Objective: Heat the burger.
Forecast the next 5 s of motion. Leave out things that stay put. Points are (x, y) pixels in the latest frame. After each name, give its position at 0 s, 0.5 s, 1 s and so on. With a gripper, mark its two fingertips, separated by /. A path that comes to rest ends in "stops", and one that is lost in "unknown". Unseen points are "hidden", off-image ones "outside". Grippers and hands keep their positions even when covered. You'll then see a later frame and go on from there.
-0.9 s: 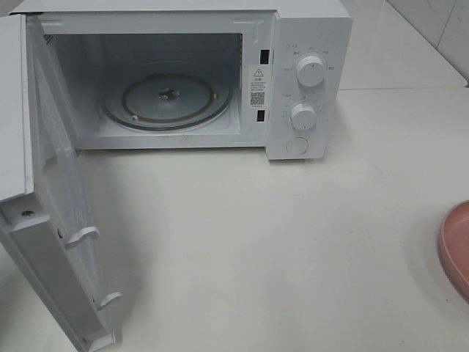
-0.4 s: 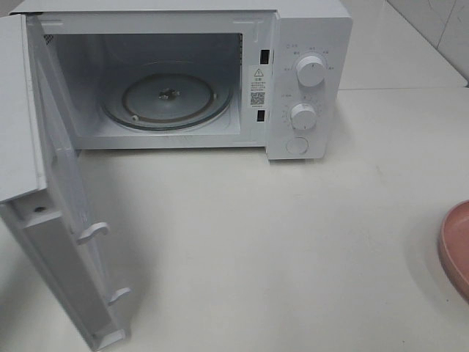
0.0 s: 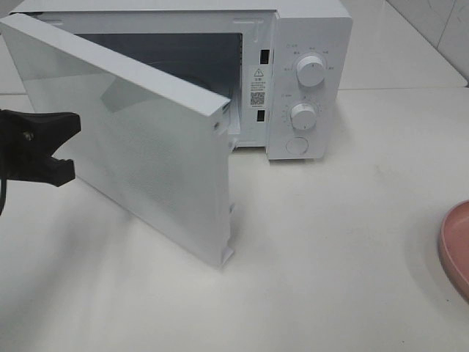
white microwave door: (132, 138) (151, 99) (149, 94) (149, 92) (149, 89) stops
black robot gripper: (73, 170)/(78, 122) (139, 137)/(134, 99) (188, 120)/(176, 89) (214, 96)/(197, 68) (228, 93)/(210, 70) (228, 102)/(210, 84) (200, 170)/(193, 146) (96, 209)/(94, 172) outside outside outside

